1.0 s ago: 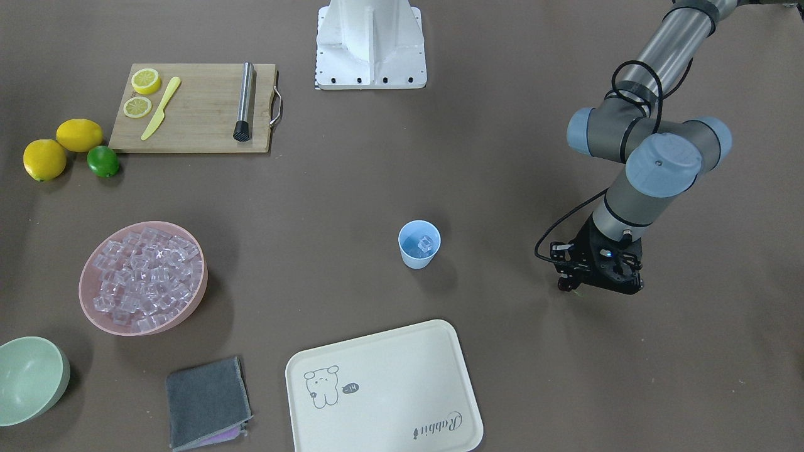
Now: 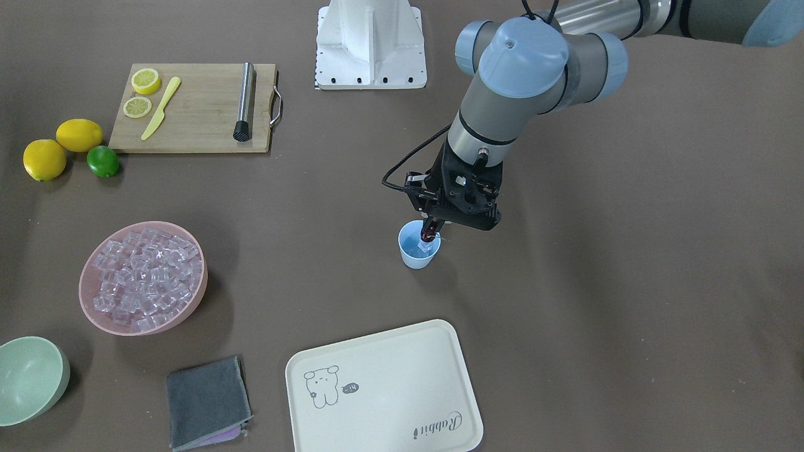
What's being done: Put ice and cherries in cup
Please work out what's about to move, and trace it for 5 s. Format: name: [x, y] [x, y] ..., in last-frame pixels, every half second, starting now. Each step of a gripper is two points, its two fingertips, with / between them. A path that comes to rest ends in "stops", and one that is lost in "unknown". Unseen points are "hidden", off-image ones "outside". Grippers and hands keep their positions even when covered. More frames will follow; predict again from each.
pair of dark red cherries: [428, 235] [423, 239] [418, 244] stops
robot's left gripper: [437, 225]/[428, 222] [433, 225]/[425, 223] [460, 228]/[419, 218] [659, 264]/[600, 254] outside outside outside outside outside outside outside

